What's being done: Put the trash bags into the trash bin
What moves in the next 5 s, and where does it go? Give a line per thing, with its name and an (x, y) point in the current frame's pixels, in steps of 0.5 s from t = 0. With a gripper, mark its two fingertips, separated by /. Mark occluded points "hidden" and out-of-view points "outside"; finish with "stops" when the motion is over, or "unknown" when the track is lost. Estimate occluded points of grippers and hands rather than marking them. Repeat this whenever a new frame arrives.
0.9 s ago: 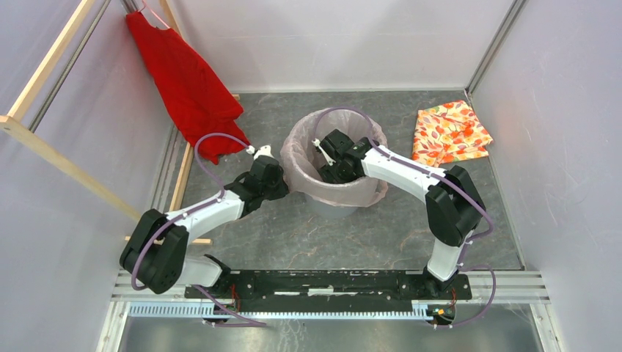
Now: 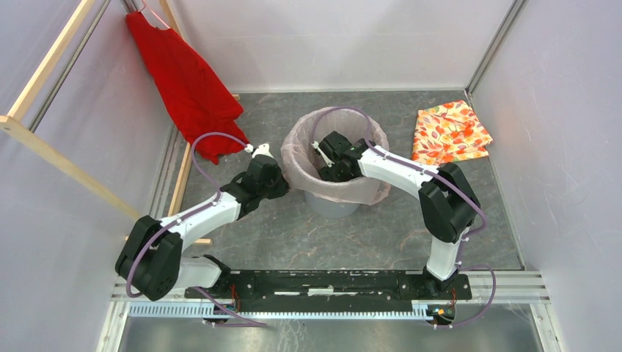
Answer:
robot's right gripper: (341, 196)/(358, 181) (341, 196)/(359, 182) (341, 195)/(359, 181) (344, 198)/(361, 184) (344, 195)/(361, 181) (343, 194)/(361, 180) (341, 191)/(359, 177) (341, 189)/(359, 175) (341, 189)/(358, 175) (338, 186)/(355, 173) (336, 178)/(354, 164)

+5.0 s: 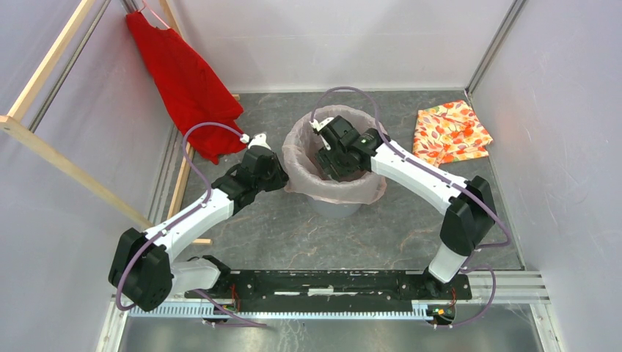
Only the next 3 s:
robot's left gripper: (284, 177)/(287, 177) (283, 176)/(287, 175) (276, 169)/(282, 167) (259, 157)/(284, 153) (250, 154)/(277, 150) stops
robot's right gripper: (335, 177)/(354, 164) (330, 162)/(351, 149) (327, 151)/(352, 136) (347, 138)/(378, 122) (371, 156)/(402, 144) (379, 152)/(411, 144) (378, 152)/(410, 144)

